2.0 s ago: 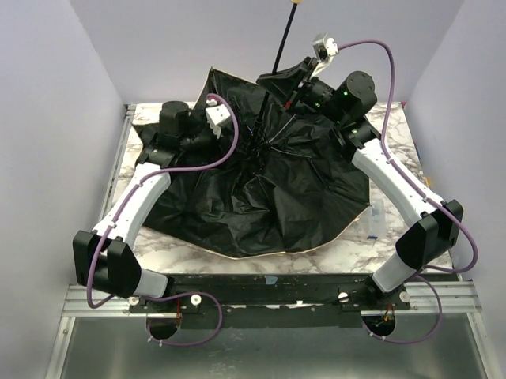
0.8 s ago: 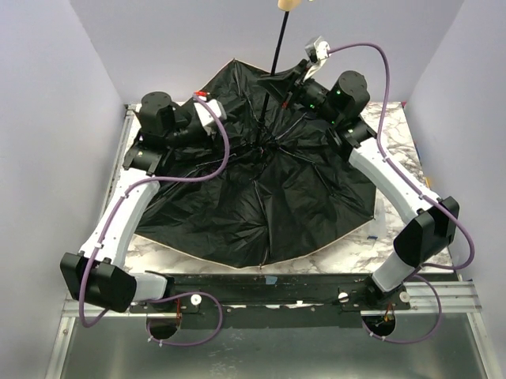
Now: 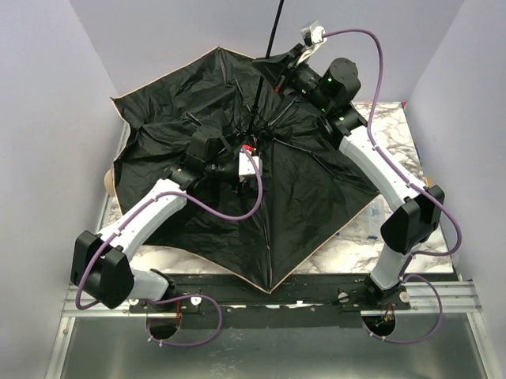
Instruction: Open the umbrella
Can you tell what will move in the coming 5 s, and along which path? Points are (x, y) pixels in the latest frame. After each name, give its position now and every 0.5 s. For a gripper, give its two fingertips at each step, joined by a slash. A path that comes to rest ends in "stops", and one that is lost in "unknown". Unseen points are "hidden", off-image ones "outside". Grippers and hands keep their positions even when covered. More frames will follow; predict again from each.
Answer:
beige umbrella with black lining: (240, 159) (253, 167) (250, 165) (250, 168) (248, 170) (240, 164) (240, 164) (238, 163) (236, 160) (234, 158) (231, 155)
robot's left gripper: (269, 174)/(269, 191) (232, 115)/(242, 130) (215, 128)/(226, 136) (217, 105)/(231, 119) (266, 104)/(272, 113) (260, 106)/(265, 111) (253, 104)/(262, 117) (261, 103)/(264, 108) (259, 109)/(261, 113) (255, 106)/(258, 111) (251, 101)/(255, 108)
robot's right gripper: (255, 60)/(255, 59) (258, 76)/(258, 76) (259, 75)/(259, 75) (258, 77)/(258, 77) (258, 74)/(258, 74) (259, 64)/(260, 64) (259, 68)/(259, 68) (258, 71)/(258, 70) (256, 72)/(257, 72) (255, 70)/(255, 69) (256, 67)/(256, 67)

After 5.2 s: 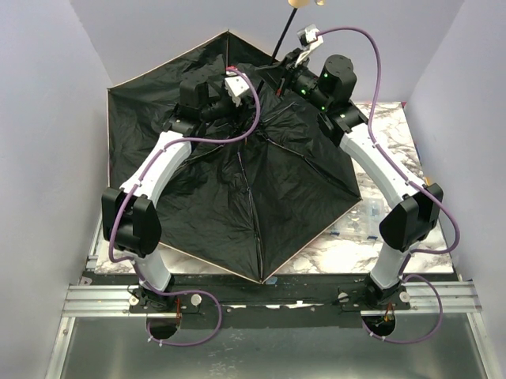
beige umbrella with black lining: (229, 153) (214, 151) (181, 133) (151, 112) (128, 96) (116, 87) (135, 97) (144, 102) (150, 105) (154, 103) (164, 97)
robot's left gripper: (249, 101)/(254, 109) (246, 114)/(247, 115) (227, 88)/(228, 90) (209, 70)/(210, 73) (201, 74)/(201, 77) (200, 83)/(200, 85) (203, 90)/(202, 92) (206, 97)/(205, 99) (198, 92)/(198, 94) (198, 92)/(197, 101) (200, 94)/(200, 100)
robot's right gripper: (256, 68)/(256, 68) (257, 80)/(257, 80) (280, 85)/(289, 72) (289, 113)/(309, 105) (317, 94)/(336, 99) (302, 97)/(320, 92) (275, 131)/(285, 121) (264, 169)/(269, 156) (277, 180)/(279, 177) (276, 180)/(276, 180) (276, 185)/(276, 184)

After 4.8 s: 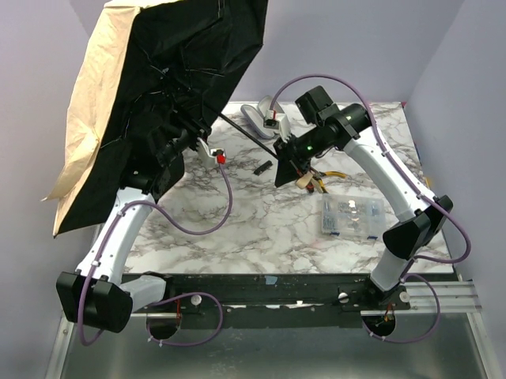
beige umbrella with black lining: (155, 100) (178, 93) (191, 87) (193, 89) (192, 99) (191, 99) (196, 94) (195, 92) (198, 92) (197, 94) (188, 100)
robot's left gripper: (200, 97)/(199, 105) (201, 81)/(201, 86) (201, 70)/(200, 73) (201, 68)/(200, 78) (223, 103)/(221, 118) (226, 100)/(225, 109) (207, 77)/(207, 85) (202, 74)/(201, 81) (203, 73)/(203, 80) (202, 76)/(201, 89) (230, 104)/(226, 124)
robot's right gripper: (276, 184)/(276, 183) (280, 181)/(281, 181) (280, 175)/(280, 175) (276, 172)/(277, 172) (274, 182)/(274, 181) (275, 184)/(275, 183) (278, 179)/(278, 179) (277, 169)/(277, 169) (279, 168)/(279, 168) (277, 170)/(278, 170) (273, 179)/(273, 178)

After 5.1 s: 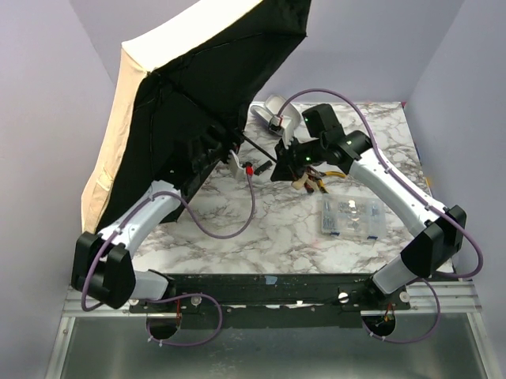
beige umbrella with black lining: (186, 102) (217, 78) (265, 39) (292, 16) (290, 12) (256, 30) (257, 46) (294, 62) (323, 85) (344, 114) (349, 144)
robot's left gripper: (237, 111)/(232, 131) (234, 127)/(234, 152) (225, 118)/(238, 147) (262, 91)/(278, 101) (275, 88)/(288, 88) (278, 90)/(278, 90) (275, 107)/(276, 107) (295, 118)/(296, 118) (333, 125)/(333, 125) (340, 147)/(341, 148) (313, 148)/(323, 154)
robot's right gripper: (272, 178)/(272, 177) (269, 163)/(269, 163) (288, 154)/(289, 154) (286, 138)/(286, 138) (275, 135)/(276, 134) (258, 147)/(260, 145) (270, 156)/(294, 141) (301, 195)/(321, 169) (306, 224)/(316, 193) (304, 228)/(312, 196) (306, 237)/(313, 208)

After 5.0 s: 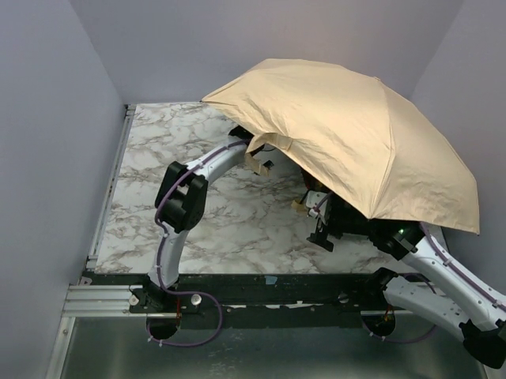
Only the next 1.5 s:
robot's left gripper: (312, 148)/(322, 154) (262, 169)/(276, 175) (192, 177)/(213, 189) (143, 175)/(171, 184)
robot's right gripper: (306, 238)/(313, 208) (310, 244)/(315, 214) (322, 246)/(331, 220) (333, 221)/(354, 202)

